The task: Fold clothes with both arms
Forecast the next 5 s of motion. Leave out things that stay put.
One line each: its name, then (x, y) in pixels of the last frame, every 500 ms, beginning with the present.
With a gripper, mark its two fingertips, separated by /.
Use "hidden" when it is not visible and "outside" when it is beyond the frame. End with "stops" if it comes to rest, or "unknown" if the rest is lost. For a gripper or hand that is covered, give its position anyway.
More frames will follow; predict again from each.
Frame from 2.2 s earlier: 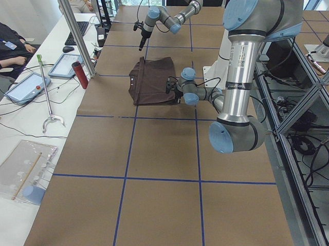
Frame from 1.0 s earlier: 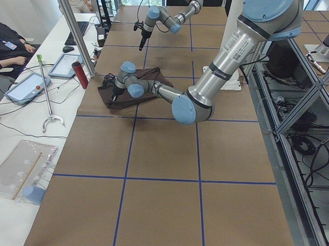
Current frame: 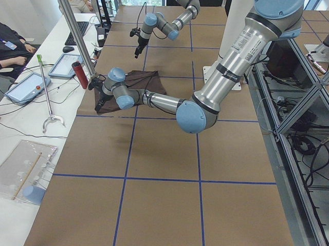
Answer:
dark brown shirt: (129, 90) (129, 90) (129, 90) (129, 90) (129, 90) (131, 88) (138, 83) (144, 79) stops
robot's left gripper: (97, 110)/(103, 101) (100, 111)/(107, 101) (101, 112)/(108, 102) (102, 112)/(109, 103) (102, 113)/(109, 103) (103, 113)/(109, 103) (103, 113)/(109, 103) (103, 112)/(110, 102) stops
robot's right gripper: (136, 58)/(140, 53) (135, 69)/(137, 66) (138, 72)/(140, 70) (139, 73)/(141, 70) (140, 73)/(141, 71) (142, 71)/(142, 70) (152, 65)/(152, 65) (158, 65)/(159, 64) (162, 66)/(162, 60) (171, 71)/(167, 62) (172, 71)/(168, 62)

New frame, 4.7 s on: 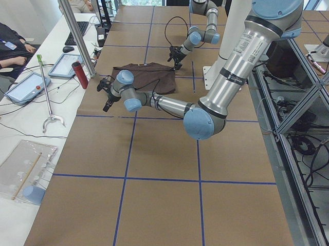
robot's left gripper: (105, 111)/(111, 101) (105, 111)/(111, 101) (105, 111)/(111, 101) (105, 110)/(111, 100) (105, 110)/(111, 100) (106, 110)/(112, 100) (106, 111)/(113, 101) (110, 107)/(116, 96) (132, 97)/(135, 85) (161, 93)/(160, 83) (174, 93)/(172, 87)
robot's right gripper: (172, 71)/(168, 63) (173, 71)/(169, 63) (172, 71)/(170, 65) (171, 69)/(171, 68) (171, 67)/(171, 67) (171, 63)/(171, 63) (173, 65)/(172, 61) (167, 62)/(166, 55) (161, 57)/(162, 53) (158, 54)/(160, 50) (157, 54)/(159, 50)

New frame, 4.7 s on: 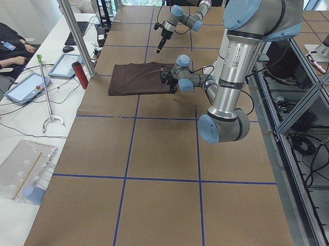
robot's left gripper: (169, 94)/(167, 84) (175, 92)/(173, 86) (175, 91)/(173, 85) (173, 90)/(172, 87) (173, 88)/(173, 88) stops
robot's right gripper: (157, 53)/(159, 50) (157, 54)/(159, 50) (157, 54)/(160, 50) (157, 54)/(160, 50) (158, 56)/(161, 53) (162, 60)/(166, 56) (163, 67)/(167, 62) (165, 70)/(169, 65) stops

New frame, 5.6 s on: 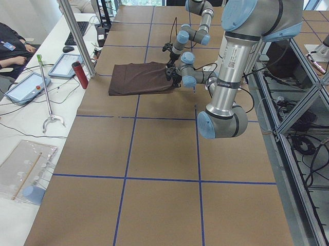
dark brown shirt: (143, 78) (146, 77) (148, 76) (153, 75) (162, 72) (158, 73) (156, 74) (154, 75) stops
robot's left gripper: (173, 86)/(173, 86) (173, 85)/(173, 85) (173, 84)/(173, 84) (178, 71)/(178, 70) (184, 63)/(184, 63) (172, 64)/(172, 64) (155, 67)/(155, 67) (143, 75)/(143, 75) (141, 81)/(141, 80) (141, 84)/(142, 76) (141, 86)/(143, 76)
robot's right gripper: (167, 71)/(171, 66) (168, 69)/(168, 69) (168, 67)/(168, 66) (176, 54)/(177, 54) (182, 48)/(182, 47) (172, 48)/(172, 48) (159, 54)/(160, 54) (153, 61)/(153, 61) (151, 64)/(151, 63) (149, 64)/(152, 61) (157, 71)/(159, 64)

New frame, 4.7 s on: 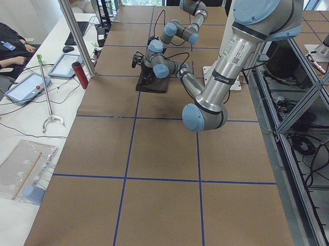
robot's left gripper: (141, 85)/(143, 75) (141, 86)/(143, 76) (141, 86)/(143, 76) (141, 85)/(144, 74) (142, 85)/(144, 75) (149, 86)/(150, 76) (148, 86)/(149, 77) (146, 88)/(147, 80) (136, 88)/(136, 80) (123, 90)/(124, 82) (128, 86)/(130, 76)
robot's right gripper: (151, 66)/(155, 61) (158, 73)/(159, 65) (157, 75)/(158, 67) (150, 70)/(151, 62) (133, 62)/(136, 54) (126, 55)/(130, 48) (128, 54)/(131, 47) stops

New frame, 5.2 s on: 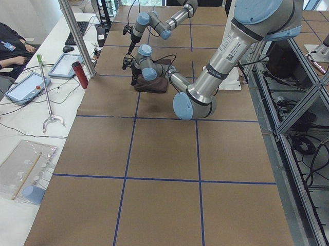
robot's left gripper: (133, 84)/(134, 74) (135, 82)/(135, 79) (136, 83)/(136, 81) (133, 84)/(133, 83) (129, 88)/(129, 87) (128, 89)/(129, 82) (123, 96)/(129, 86) (114, 124)/(125, 114) (121, 158)/(129, 143) (138, 176)/(143, 158) (145, 175)/(149, 156)
robot's right gripper: (129, 54)/(132, 48) (130, 54)/(133, 48) (130, 54)/(133, 48) (130, 55)/(134, 48) (131, 55)/(134, 48) (132, 54)/(134, 48) (133, 38)/(134, 32) (144, 16)/(143, 11) (160, 8)/(159, 4) (165, 3)/outside (166, 6)/(166, 1)

